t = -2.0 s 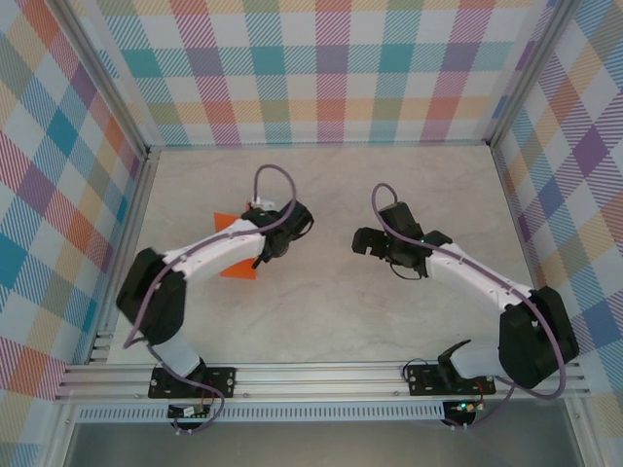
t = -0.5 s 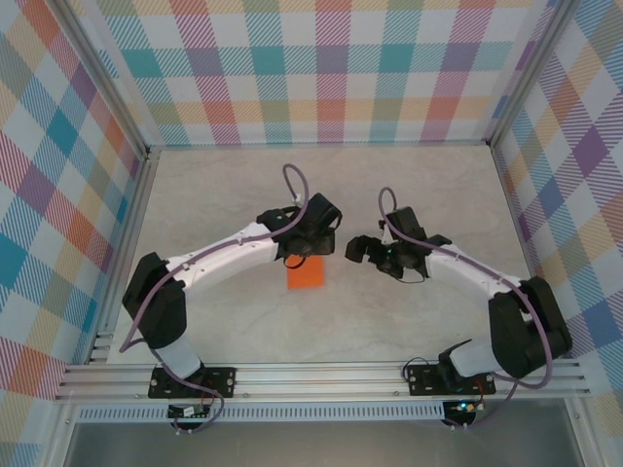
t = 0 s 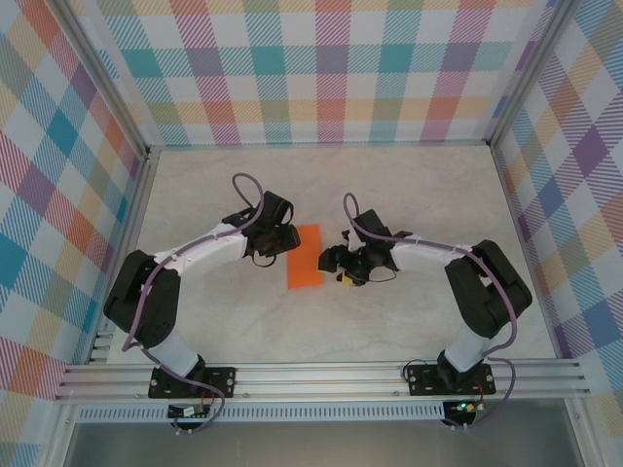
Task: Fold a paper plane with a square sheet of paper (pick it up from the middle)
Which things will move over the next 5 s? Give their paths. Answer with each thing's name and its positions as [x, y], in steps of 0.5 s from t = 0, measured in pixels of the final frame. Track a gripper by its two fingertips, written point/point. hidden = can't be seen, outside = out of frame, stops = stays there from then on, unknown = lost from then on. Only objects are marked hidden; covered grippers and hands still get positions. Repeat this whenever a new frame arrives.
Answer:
robot's left gripper: [280, 246]/[293, 241] [287, 244]/[297, 240] [290, 242]/[299, 238] [298, 247]/[304, 245] [296, 253]/[301, 251] [296, 253]/[301, 251] [296, 253]/[301, 251] [297, 252]/[301, 250] [295, 252]/[302, 249] [290, 252]/[293, 251] [292, 249]/[294, 248]
robot's right gripper: [320, 270]/[337, 278] [316, 274]/[326, 281] [320, 283]/[320, 283] [328, 294]/[328, 294] [320, 280]/[320, 280] [311, 276]/[311, 276] [307, 271]/[307, 271] stops

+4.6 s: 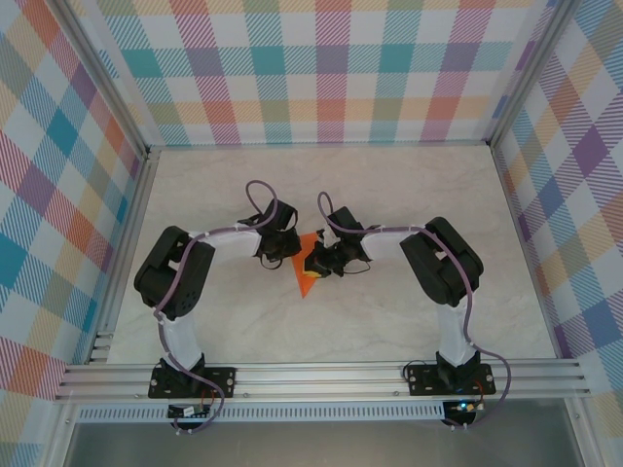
robot's left gripper: [291, 250]/[294, 249] [292, 249]/[294, 248] [292, 249]/[294, 248] [292, 249]/[294, 248] [292, 249]/[294, 248] [292, 249]/[295, 248] [274, 242]/[279, 241] [267, 266]/[271, 263] [303, 277]/[305, 275] [307, 283]/[309, 282] [308, 285]/[311, 283]

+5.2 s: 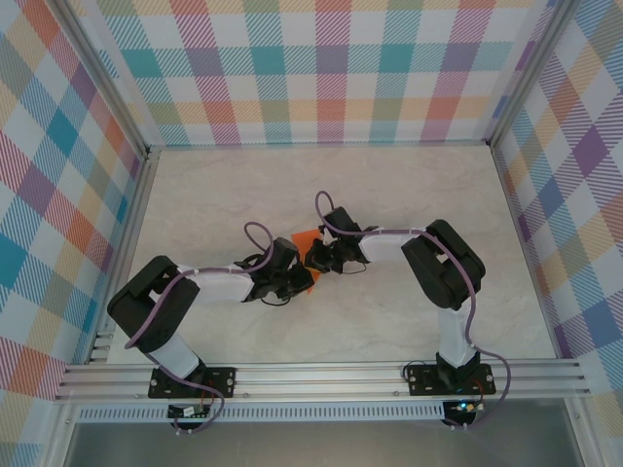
robot's right gripper: [307, 266]/[307, 267] [307, 267]/[307, 267] [307, 266]/[307, 266] [307, 266]/[307, 266] [311, 256]/[314, 257] [318, 275]/[318, 275] [316, 276]/[316, 276] [316, 276]/[316, 276] [317, 275]/[317, 275] [321, 269]/[321, 269] [332, 255]/[332, 255]

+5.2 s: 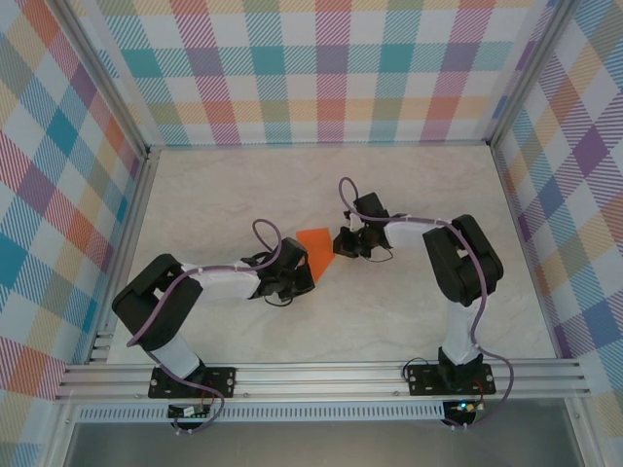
orange paper sheet: [314, 255] [313, 260] [312, 261] [312, 261] [312, 260] [318, 258] [327, 255] [337, 252] [343, 257] [347, 262] [346, 264]
robot's left gripper: [310, 288]/[310, 288] [292, 291]/[302, 288] [298, 272]/[307, 270] [295, 268]/[301, 266] [293, 269]/[299, 268] [290, 269]/[298, 266] [290, 271]/[308, 267] [291, 264]/[315, 265] [291, 264]/[318, 266] [308, 274]/[331, 284] [325, 274]/[338, 285]
robot's right gripper: [334, 251]/[335, 251] [342, 238]/[355, 242] [335, 255]/[350, 265] [325, 263]/[339, 272] [317, 267]/[326, 272] [317, 268]/[318, 268] [336, 264]/[336, 264] [341, 264]/[341, 264] [344, 257]/[345, 257] [343, 263]/[343, 263] [346, 272]/[347, 273]

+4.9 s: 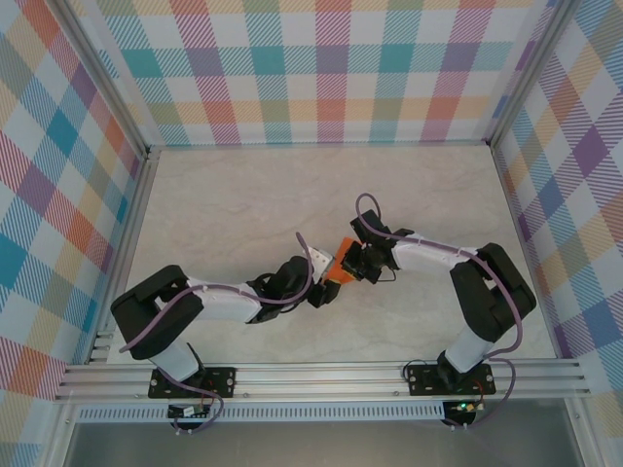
robot's left gripper: [323, 273]/[337, 284] [330, 279]/[339, 289] [332, 281]/[336, 286] [335, 284]/[336, 285] [332, 283]/[333, 283] [331, 281]/[331, 281] [330, 281]/[331, 281] [322, 277]/[330, 279] [314, 270]/[325, 269] [333, 271]/[335, 271] [329, 274]/[330, 274]
robot's right gripper: [346, 271]/[347, 272] [345, 272]/[346, 273] [343, 271]/[347, 274] [349, 253]/[362, 264] [352, 265]/[361, 269] [343, 265]/[348, 268] stops

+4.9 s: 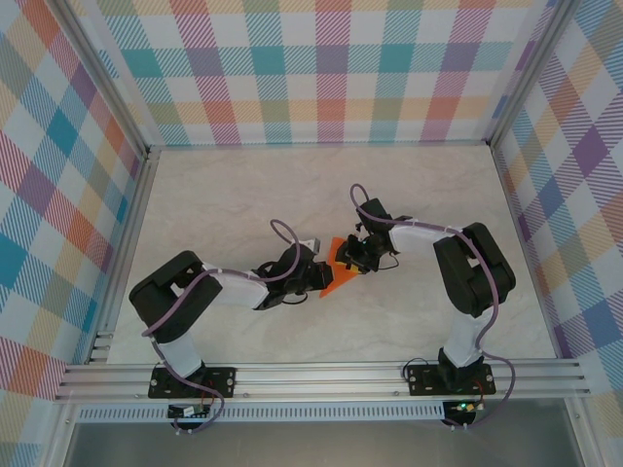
robot's right gripper: [340, 264]/[349, 269] [340, 264]/[349, 269] [340, 264]/[350, 269] [341, 266]/[351, 271] [341, 266]/[351, 271] [341, 266]/[351, 271] [341, 266]/[351, 271] [345, 257]/[353, 261] [336, 262]/[336, 262] stops

